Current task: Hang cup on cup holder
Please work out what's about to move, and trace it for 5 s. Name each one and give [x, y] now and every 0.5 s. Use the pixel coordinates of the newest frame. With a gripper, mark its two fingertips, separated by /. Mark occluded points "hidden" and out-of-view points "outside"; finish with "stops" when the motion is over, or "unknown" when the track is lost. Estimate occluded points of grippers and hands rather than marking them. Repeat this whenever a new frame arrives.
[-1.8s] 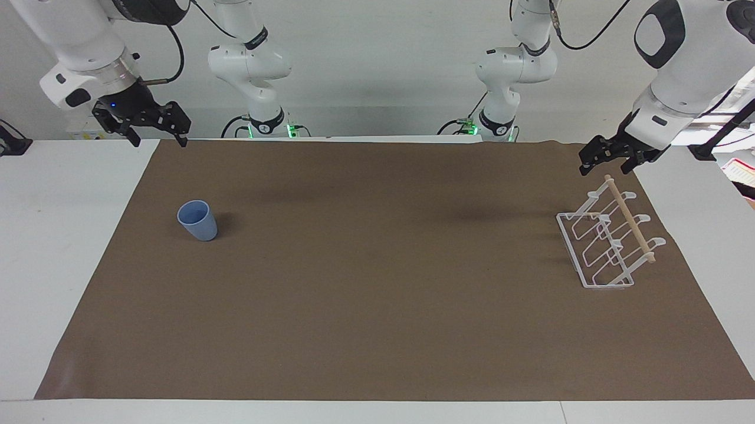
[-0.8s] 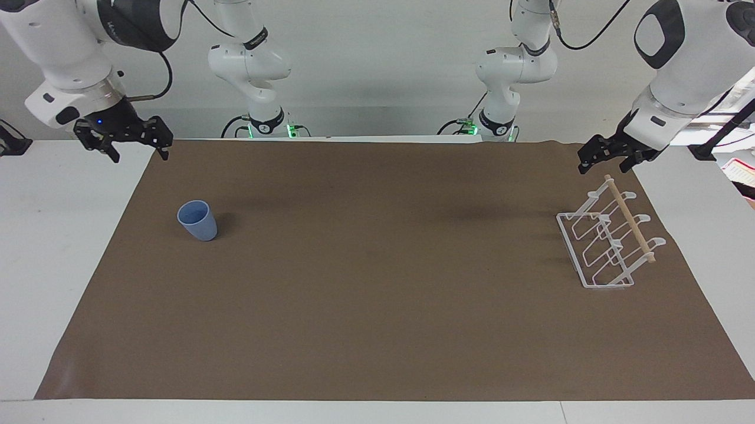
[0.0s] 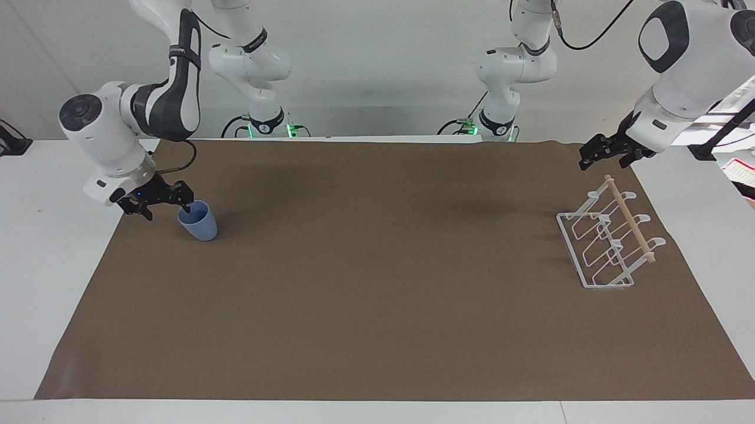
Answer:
blue plastic cup: [198, 220] [198, 220] [198, 220] [224, 207] [268, 191] [346, 176] [397, 174] [425, 171] [423, 173] stops
robot's left gripper: [584, 166]/[621, 164] [585, 166]/[622, 163] [583, 164]/[619, 162] [574, 168]/[607, 159] [529, 169]/[550, 148] [493, 156]/[500, 127] [458, 164]/[457, 136] [445, 178]/[444, 149] [446, 194]/[444, 164] [441, 200]/[439, 172] [436, 197]/[435, 175]
robot's right gripper: [153, 217]/[188, 210] [165, 224]/[195, 217] [179, 226]/[188, 224] [183, 217]/[185, 217] [262, 199]/[263, 198] [338, 181]/[339, 180] [390, 179]/[391, 178] [410, 175]/[412, 175] [409, 176]/[410, 176] stops

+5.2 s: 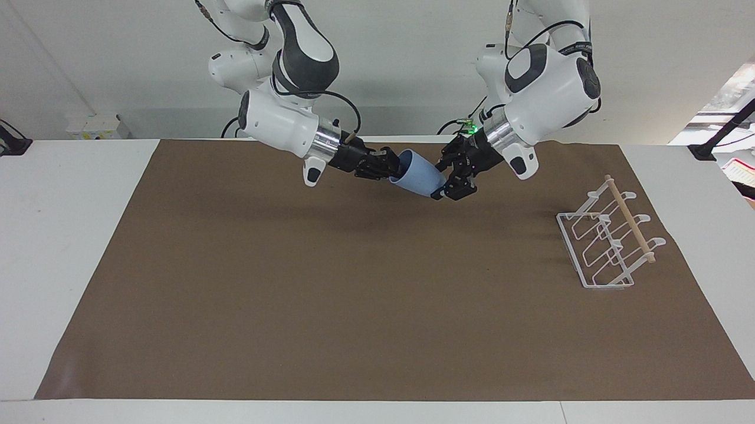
blue plastic cup: [418, 173] [431, 182] [505, 207] [556, 205] [595, 208] [623, 215] [628, 230] [620, 243] [610, 253] [605, 254] [603, 253]
robot's left gripper: [435, 196]/[433, 174] [449, 203]/[445, 182] [524, 222]/[520, 201] [578, 213]/[577, 190] [615, 217]/[609, 192] [644, 220]/[633, 195] [649, 236]/[636, 212] [636, 249]/[625, 225] [627, 264]/[611, 232] [635, 254]/[615, 224] [653, 239]/[641, 203]
robot's right gripper: [404, 179]/[409, 176] [370, 188]/[389, 179] [281, 211]/[304, 202] [208, 194]/[245, 190] [146, 134]/[189, 137] [152, 138]/[194, 141] stops

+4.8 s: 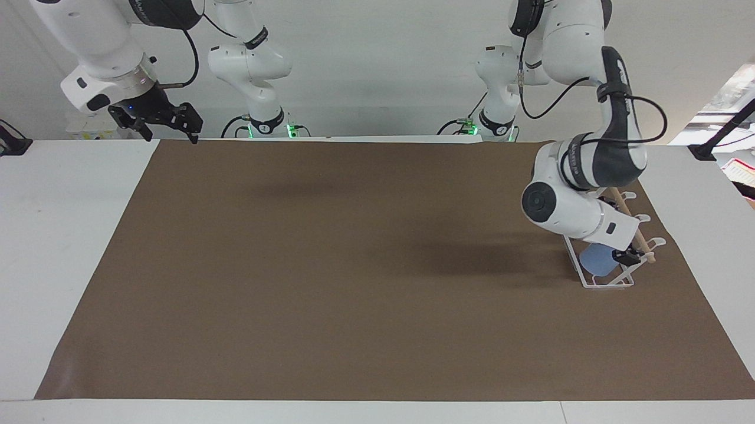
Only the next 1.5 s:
robot's left gripper: [639, 254]/[623, 220] [639, 240]/[642, 204] [600, 221]/[627, 195] [593, 171]/[629, 165]

